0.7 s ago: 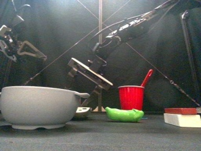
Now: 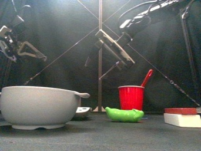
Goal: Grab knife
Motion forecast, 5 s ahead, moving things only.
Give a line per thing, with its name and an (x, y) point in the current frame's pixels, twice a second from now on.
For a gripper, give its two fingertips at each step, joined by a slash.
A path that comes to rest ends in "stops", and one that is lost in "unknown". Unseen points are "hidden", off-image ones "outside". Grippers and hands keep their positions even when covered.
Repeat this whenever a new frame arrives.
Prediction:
right gripper: (85, 66)/(99, 79) (110, 55)/(123, 68) (135, 45)/(147, 56) (141, 49)/(153, 58) (144, 51)/(153, 59) (147, 62)/(152, 66) (148, 71)/(150, 73) (145, 77)/(147, 77) (141, 77)/(145, 76) (141, 75)/(145, 75) (143, 79)/(147, 77)

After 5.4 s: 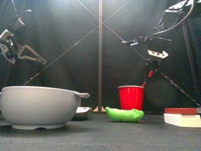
red plastic knife: (139, 93) (138, 91) (140, 85) (141, 79) (142, 79) (137, 88) (137, 92) (140, 93) stops
right gripper: (144, 82)/(149, 79) (146, 81)/(147, 79) (147, 72)/(148, 71) (148, 64)/(149, 64) (149, 66)/(150, 66) (150, 71)/(153, 72) (148, 70)/(153, 73) (146, 67)/(151, 70) (144, 74)/(151, 79) (144, 80)/(149, 85) (145, 80)/(148, 83)

